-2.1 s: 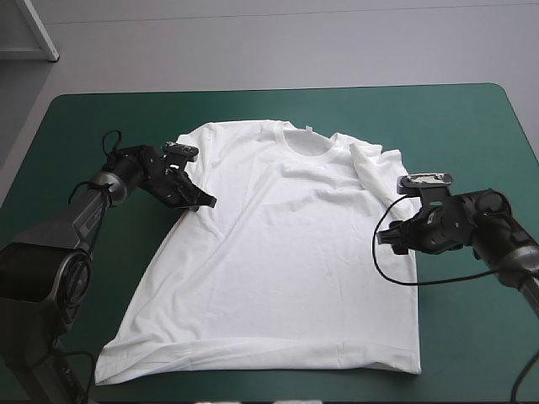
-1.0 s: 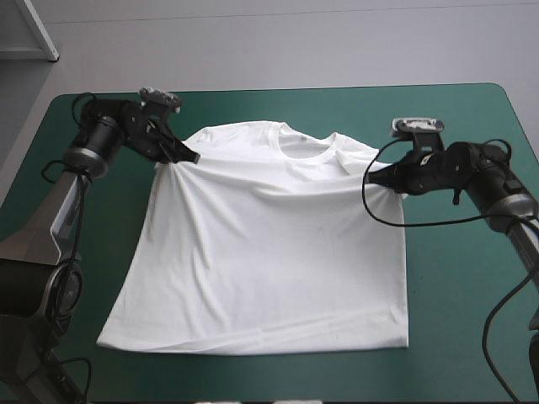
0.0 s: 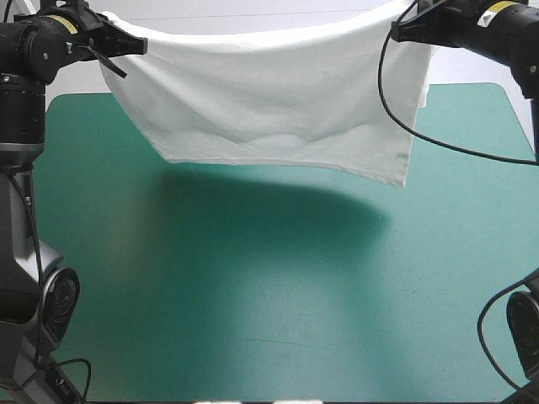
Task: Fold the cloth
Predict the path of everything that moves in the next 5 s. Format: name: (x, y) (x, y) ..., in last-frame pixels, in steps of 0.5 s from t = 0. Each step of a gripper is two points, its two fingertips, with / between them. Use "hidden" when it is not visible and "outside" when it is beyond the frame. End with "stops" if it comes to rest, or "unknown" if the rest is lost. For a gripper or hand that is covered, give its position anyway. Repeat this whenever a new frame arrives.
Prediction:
white T-shirt: (274, 97) (270, 109) (266, 121) (263, 133) (271, 155) (272, 194) (270, 222) (269, 227) stops
left gripper: (111, 54)/(108, 57) (126, 72)/(123, 75) (141, 90)/(137, 92) (157, 108)/(152, 109) (155, 167)/(151, 167) (148, 243)/(143, 243) (143, 286)/(135, 285) (153, 228)/(141, 244) (134, 179)/(120, 206) stops
right gripper: (419, 36)/(422, 40) (408, 60)/(411, 64) (396, 84)/(400, 87) (385, 108)/(389, 110) (395, 181)/(399, 182) (401, 244)/(406, 246) (396, 270)/(406, 276) (391, 201)/(401, 224) (414, 176)/(424, 207) (417, 196)/(424, 224) (417, 206)/(422, 227)

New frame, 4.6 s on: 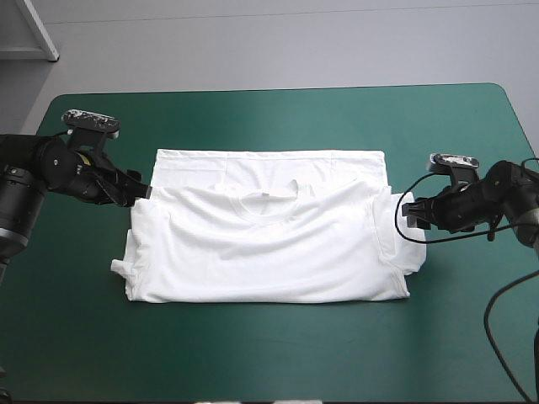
left gripper: (139, 176)/(126, 205) (133, 178)/(121, 209) (127, 180)/(115, 212) (124, 181)/(111, 214) (124, 181)/(111, 214) (124, 181)/(111, 214) (126, 180)/(113, 214) (143, 246)/(131, 275) (149, 282)/(142, 290) (151, 289)/(146, 290) (151, 289)/(146, 290)
right gripper: (416, 201)/(422, 228) (418, 208)/(423, 227) (419, 215)/(423, 226) (402, 223)/(405, 227) (351, 231)/(355, 235) (329, 207)/(337, 232) (358, 207)/(370, 237) (392, 254)/(407, 287) (397, 275)/(413, 309) (379, 264)/(394, 294) (377, 279)/(384, 289)

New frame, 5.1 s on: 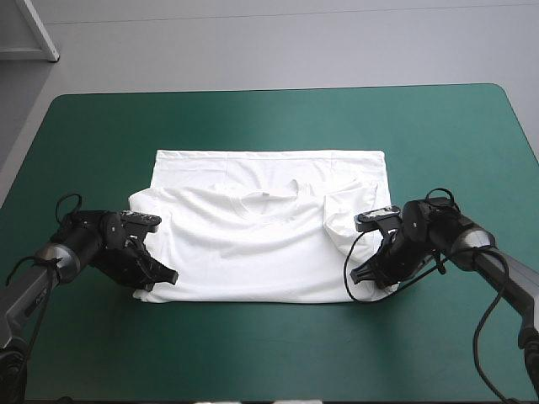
white T-shirt: (266, 228) (266, 214) (267, 201) (267, 187) (265, 177) (263, 173) stops
left gripper: (151, 289)/(146, 290) (151, 250)/(146, 252) (151, 212)/(146, 213) (152, 174)/(147, 174) (157, 155)/(152, 155) (170, 139)/(163, 152) (177, 120)/(169, 142) (177, 104)/(170, 128) (250, 163)/(242, 166) (260, 181)/(255, 182) (263, 183)/(258, 184)
right gripper: (377, 284)/(382, 288) (373, 246)/(378, 250) (368, 208)/(373, 212) (364, 170)/(368, 174) (366, 147)/(370, 150) (356, 133)/(361, 148) (377, 119)/(381, 144) (423, 107)/(426, 137) (447, 141)/(448, 172) (417, 154)/(417, 182) (382, 165)/(384, 189)

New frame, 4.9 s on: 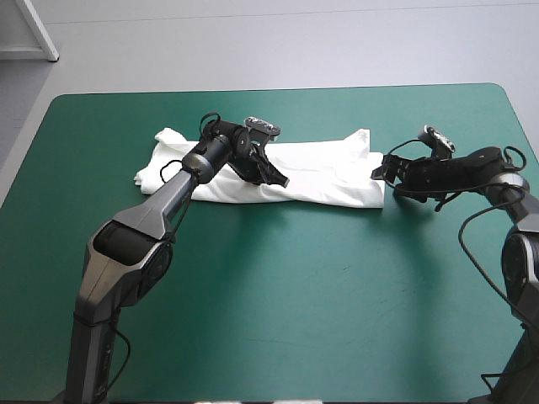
white T-shirt: (262, 173) (261, 173) (253, 172) (245, 167) (240, 162) (231, 161) (216, 160) (200, 160) (185, 175) (183, 178) (190, 177)
left gripper: (263, 183)/(258, 184) (263, 183)/(258, 184) (263, 183)/(258, 184) (263, 183)/(258, 184) (260, 177)/(255, 178) (225, 172)/(220, 174) (156, 177)/(151, 182) (89, 182)/(84, 191) (82, 207)/(77, 216) (91, 208)/(85, 218) (92, 208)/(86, 218)
right gripper: (386, 165)/(387, 189) (353, 167)/(358, 187) (338, 174)/(341, 180) (326, 145)/(329, 150) (316, 125)/(318, 130) (286, 128)/(289, 133) (232, 139)/(235, 144) (180, 150)/(182, 155) (161, 154)/(169, 167) (228, 108)/(233, 134) (243, 122)/(248, 142)

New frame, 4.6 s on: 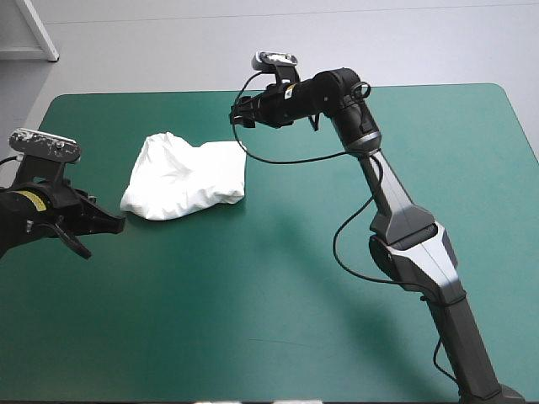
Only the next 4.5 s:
white T-shirt: (183, 178) (192, 177) (201, 177) (236, 176) (319, 173) (416, 171) (445, 173) (455, 178) stops
left gripper: (93, 208)/(87, 218) (92, 208)/(86, 218) (91, 208)/(85, 218) (91, 208)/(85, 218) (93, 208)/(87, 218) (93, 207)/(87, 218) (94, 192)/(87, 212) (96, 173)/(86, 204) (106, 156)/(95, 193) (129, 201)/(114, 234)
right gripper: (241, 99)/(246, 127) (243, 126)/(248, 145) (246, 153)/(250, 163) (278, 169)/(282, 173) (361, 168)/(365, 170) (471, 164)/(476, 167) (498, 154)/(511, 160) (504, 141)/(526, 154) (508, 193)/(520, 217) (499, 250)/(516, 276)

